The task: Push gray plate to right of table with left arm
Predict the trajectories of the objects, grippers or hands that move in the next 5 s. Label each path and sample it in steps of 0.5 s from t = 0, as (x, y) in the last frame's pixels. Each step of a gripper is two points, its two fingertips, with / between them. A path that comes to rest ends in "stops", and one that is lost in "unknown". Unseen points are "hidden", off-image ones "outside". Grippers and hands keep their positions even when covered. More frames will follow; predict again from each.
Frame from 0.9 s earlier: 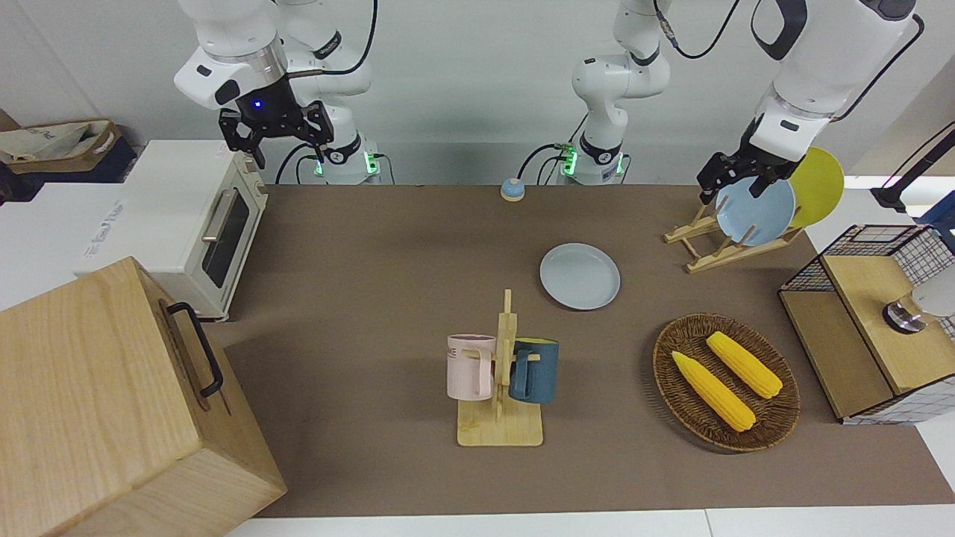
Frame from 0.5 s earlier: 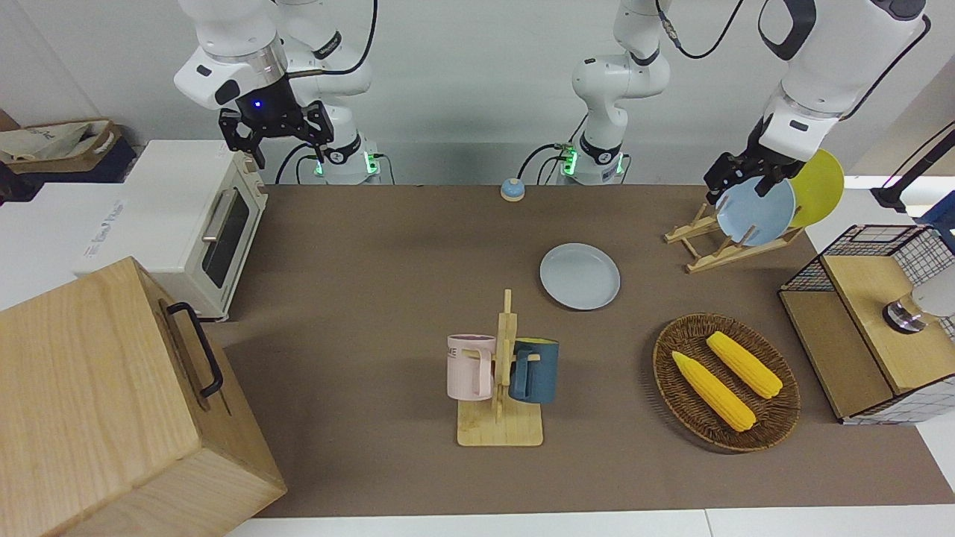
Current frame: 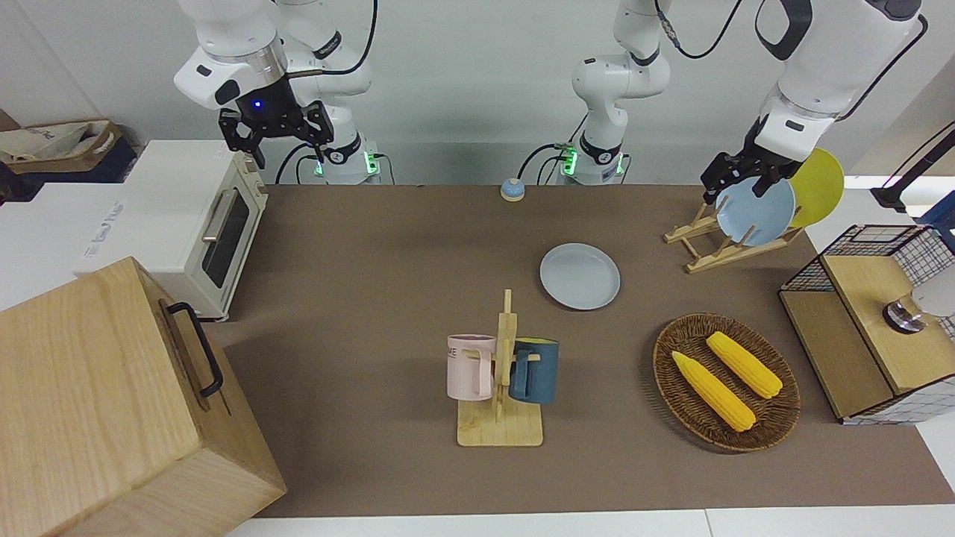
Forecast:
gray plate: (579, 276) (579, 276) (579, 276) (579, 276) (579, 276) (579, 276) (579, 279) (569, 281) (555, 282) (539, 283) (506, 273)
robot's left gripper: (708, 201)/(753, 193) (696, 202)/(739, 196) (670, 219)/(711, 213) (632, 247)/(670, 241) (617, 260)/(653, 254) (602, 274)/(635, 268) (609, 279)/(619, 276) (612, 277)/(614, 277) (610, 277)/(612, 277) (572, 273)/(573, 272) (528, 262)/(530, 261)

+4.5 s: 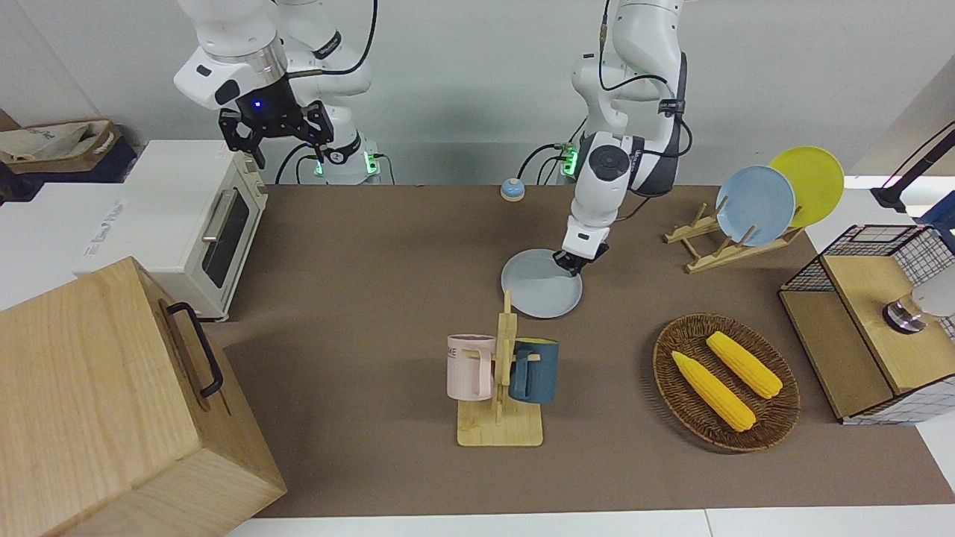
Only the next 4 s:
gray plate: (542, 283) (508, 273) (475, 263) (444, 253) stops
robot's left gripper: (575, 273)/(576, 273) (532, 263)/(534, 262) (493, 253)/(495, 252) (476, 240)/(477, 239) (469, 243)/(489, 235) (466, 242)/(499, 227) (501, 234)/(537, 219) (570, 231)/(610, 215) (662, 206)/(704, 195)

